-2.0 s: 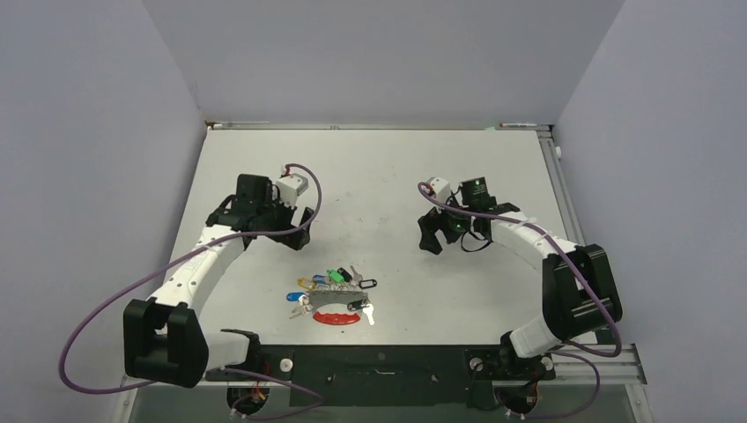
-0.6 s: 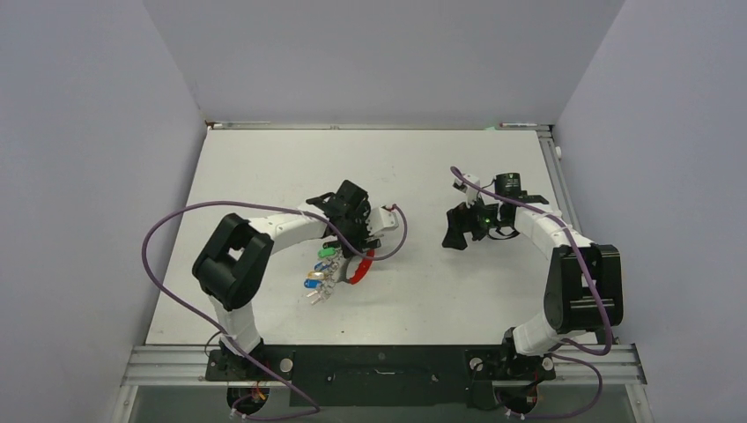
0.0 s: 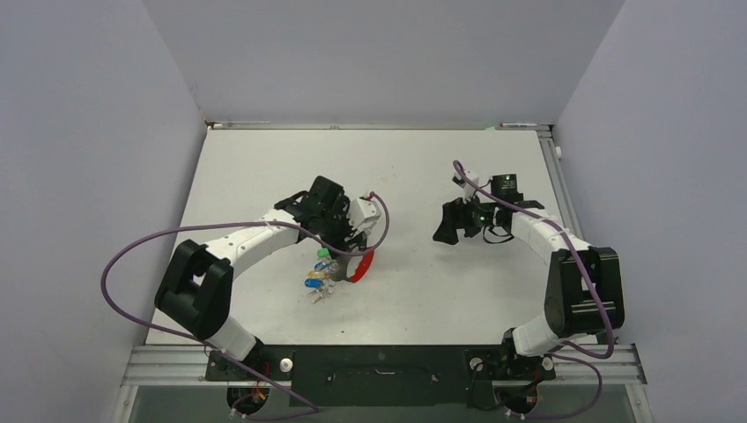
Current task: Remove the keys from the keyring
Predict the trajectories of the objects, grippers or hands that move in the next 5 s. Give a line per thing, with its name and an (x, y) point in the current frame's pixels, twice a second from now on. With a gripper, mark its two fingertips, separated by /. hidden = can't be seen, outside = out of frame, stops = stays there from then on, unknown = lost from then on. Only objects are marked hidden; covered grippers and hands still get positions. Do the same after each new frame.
metal keyring holder with red handle and keys: (345, 266) (345, 266) (356, 260) (365, 250) (369, 250) (371, 248) (373, 245) (376, 234) (381, 222) (385, 211) (391, 221)
key with yellow tag: (316, 275) (315, 275) (330, 276) (353, 272) (348, 268) (350, 269) stops
robot's left gripper: (339, 229)/(349, 252) (335, 244)/(338, 259) (344, 252)/(345, 254) (352, 244)/(353, 246) (355, 243)/(356, 243) (356, 248)/(357, 249) (359, 255)/(359, 256) (337, 220)/(350, 236) (293, 176)/(316, 191) (308, 191)/(323, 205) (323, 206)/(339, 229)
robot's right gripper: (433, 238)/(452, 226) (424, 238)/(442, 227) (415, 231)/(433, 230) (390, 237)/(405, 247) (372, 247)/(381, 262) (372, 240)/(376, 253) (373, 245)/(375, 250) (373, 218)/(373, 220) (381, 189)/(382, 188) (390, 189)/(391, 186) (393, 216)/(394, 214)

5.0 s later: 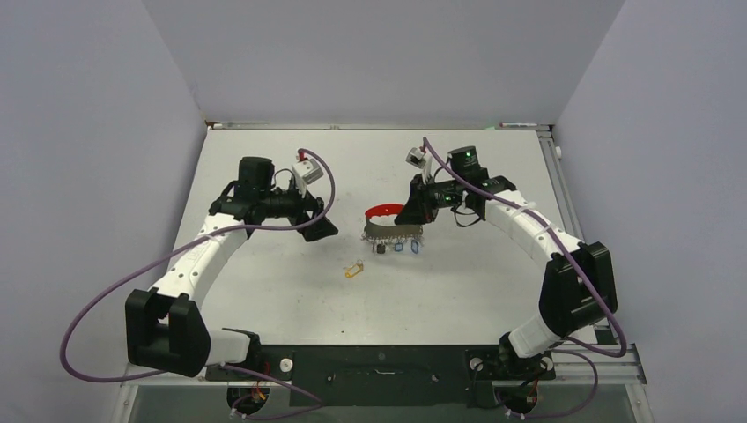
metal keyring holder with red handle and keys: (392, 226) (392, 232) (386, 221) (383, 223) (382, 231) (384, 243) (387, 252) (388, 244) (388, 239) (391, 238) (395, 237)
robot's left gripper: (322, 208)/(338, 230) (334, 226)/(345, 250) (362, 219)/(367, 232) (368, 225)/(368, 226) (369, 236)/(369, 237) (371, 251)/(371, 253) (360, 232)/(362, 246) (348, 223)/(350, 240) (363, 236)/(363, 247) (355, 243)/(355, 244) (351, 240)/(351, 242)
robot's right gripper: (394, 222)/(396, 220) (396, 229)/(397, 228) (390, 218)/(391, 216) (388, 215)/(389, 211) (395, 232)/(396, 209) (388, 257)/(386, 245) (385, 242)/(385, 239) (387, 234)/(387, 231) (386, 232)/(385, 229) (392, 230)/(392, 227) (393, 232)/(393, 229)

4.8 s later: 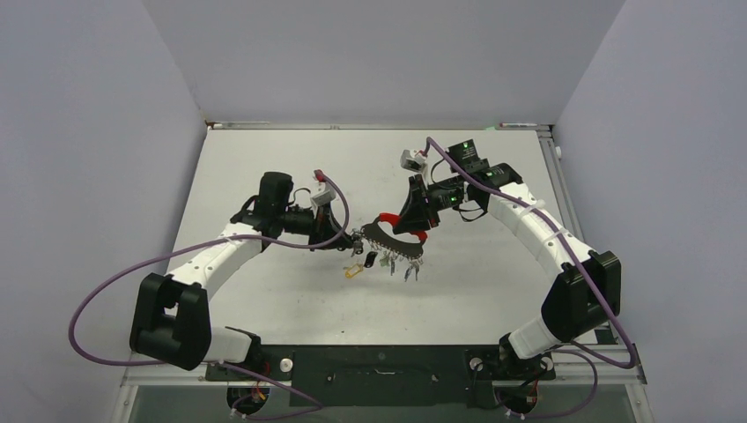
metal keyring holder with red handle and keys: (394, 237) (395, 236) (396, 238) (392, 244) (388, 248) (388, 247) (391, 246) (394, 245) (396, 245) (397, 232) (399, 213)
robot's left gripper: (353, 242)/(353, 244) (348, 242)/(348, 244) (349, 242)/(351, 250) (353, 232)/(355, 250) (359, 235)/(360, 252) (363, 241)/(362, 256) (352, 252)/(352, 253) (349, 247)/(349, 249) (345, 242)/(345, 244) (342, 245)/(343, 247) (344, 226)/(345, 229)

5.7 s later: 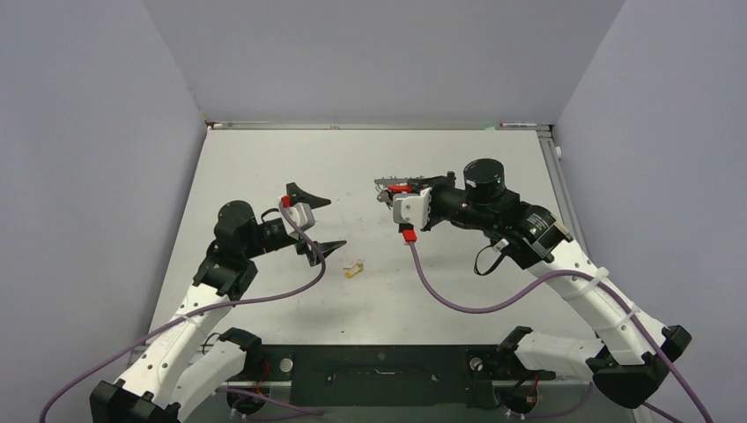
metal keyring holder with red handle and keys: (403, 188) (409, 184) (404, 193) (400, 200) (397, 203) (400, 207) (393, 228) (384, 243) (374, 257) (364, 270) (356, 245)
robot's left gripper: (331, 201)/(346, 240) (348, 201)/(357, 242) (359, 201)/(366, 236) (373, 220)/(376, 241) (376, 222)/(379, 242) (370, 227)/(370, 230) (359, 231)/(360, 234) (359, 242)/(360, 244) (361, 255)/(362, 257) (356, 258)/(356, 260) (346, 246)/(346, 248)
robot's right gripper: (407, 187)/(407, 182) (410, 187)/(410, 182) (404, 198)/(404, 193) (397, 207)/(397, 203) (396, 212)/(396, 207) (400, 213)/(400, 208) (398, 233)/(398, 228) (396, 237)/(397, 231) (396, 255)/(398, 238) (393, 258)/(399, 226) (398, 239)/(411, 211)

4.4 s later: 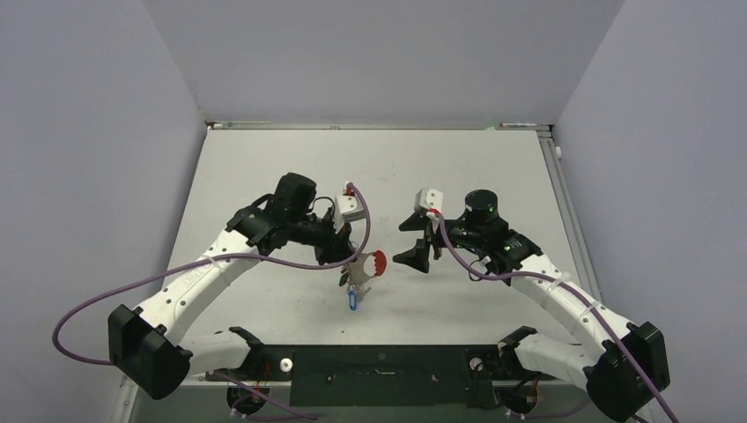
metal keyring holder with red handle and keys: (364, 270) (357, 248) (348, 224) (359, 236) (371, 252) (378, 269) (381, 279) (380, 283) (378, 286) (375, 280) (376, 273)
robot's left gripper: (357, 257)/(357, 259) (348, 248)/(348, 251) (337, 218)/(336, 220) (357, 225)/(357, 228) (363, 240)/(364, 242) (367, 261)/(368, 262) (370, 265)/(371, 266) (368, 269)/(369, 270) (362, 272)/(363, 274) (356, 271)/(356, 274) (346, 271)/(347, 276)
robot's right gripper: (393, 258)/(399, 228) (397, 241)/(410, 212) (397, 244)/(406, 215) (395, 234)/(402, 213) (385, 246)/(389, 232) (377, 257)/(381, 242) (370, 266)/(373, 251) (372, 262)/(374, 254) (378, 281)/(386, 246) (379, 280)/(379, 276) (382, 269)/(382, 264)

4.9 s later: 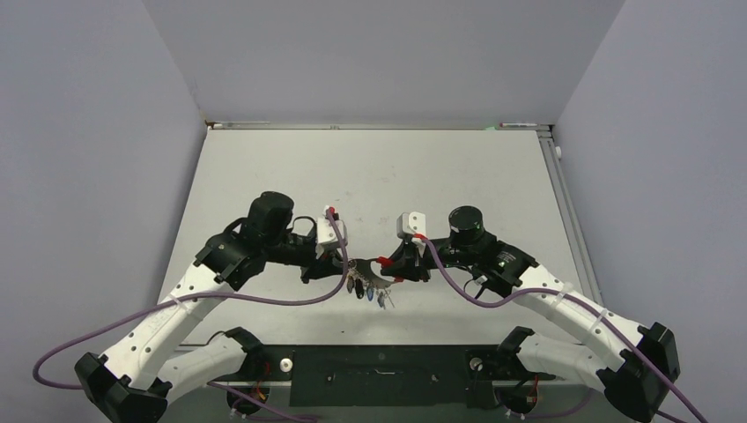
metal keyring holder with red handle and keys: (376, 273) (376, 270) (377, 263) (379, 252) (381, 241) (381, 240) (381, 240) (379, 239) (379, 238) (381, 250) (382, 262)
robot's left gripper: (348, 267)/(349, 271) (346, 274)/(346, 280) (346, 274)/(349, 292) (346, 253)/(353, 279) (353, 250)/(360, 278) (360, 257)/(364, 275) (361, 251)/(367, 273) (357, 247)/(364, 262) (361, 257)/(363, 261) (352, 263)/(353, 265) (350, 267)/(351, 269)
robot's right gripper: (381, 271)/(381, 266) (383, 269)/(383, 264) (383, 258)/(384, 253) (387, 246)/(388, 241) (387, 242)/(388, 237) (385, 243)/(386, 238) (385, 243)/(385, 238) (385, 242)/(386, 237) (385, 241)/(386, 236) (393, 246)/(395, 241) (395, 262)/(396, 257)

